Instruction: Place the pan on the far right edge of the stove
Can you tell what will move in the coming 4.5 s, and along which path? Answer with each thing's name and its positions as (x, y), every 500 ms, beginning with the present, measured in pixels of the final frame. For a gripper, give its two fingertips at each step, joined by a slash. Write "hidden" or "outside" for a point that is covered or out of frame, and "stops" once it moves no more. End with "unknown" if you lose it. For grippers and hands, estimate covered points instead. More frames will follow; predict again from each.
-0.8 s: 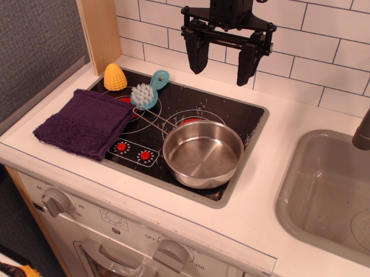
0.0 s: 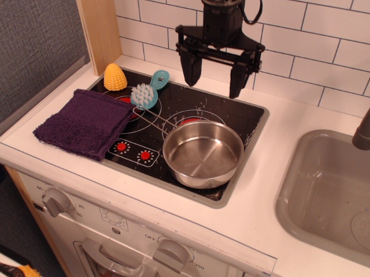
silver pan with wire handle: (201, 152) (201, 152) (201, 152) (201, 152) (197, 152) (223, 123) (242, 108) (239, 108) (236, 109) (236, 109)
black robot gripper: (191, 85)/(234, 97) (195, 119)/(237, 132) (198, 154)/(241, 168) (210, 167)/(239, 179) (217, 175)/(233, 184) (248, 140)/(256, 146) (263, 125)/(270, 131) (256, 129)/(265, 136) (238, 102)/(270, 111) (226, 91)/(271, 103)

